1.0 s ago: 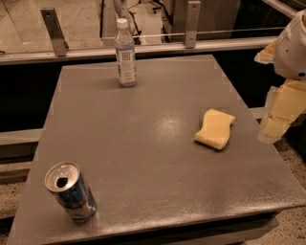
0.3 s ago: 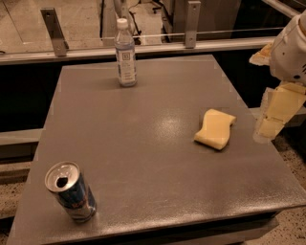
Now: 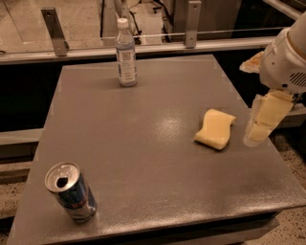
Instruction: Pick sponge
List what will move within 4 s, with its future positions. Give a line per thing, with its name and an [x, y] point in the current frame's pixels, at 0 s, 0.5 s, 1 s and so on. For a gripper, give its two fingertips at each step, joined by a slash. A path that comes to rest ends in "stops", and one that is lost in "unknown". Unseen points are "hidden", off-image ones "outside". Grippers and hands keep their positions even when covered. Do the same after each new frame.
yellow sponge: [215, 129] [215, 129] [215, 129] [215, 129] [215, 129] [215, 129] [214, 125] [213, 118] [212, 112]
robot gripper: [249, 144]/[240, 68] [232, 150]/[225, 80] [219, 157]/[213, 91] [215, 159]/[212, 95] [213, 159]/[210, 98] [210, 156]/[208, 104] [208, 147]/[206, 104] [207, 135]/[205, 99] [206, 122]/[203, 95]

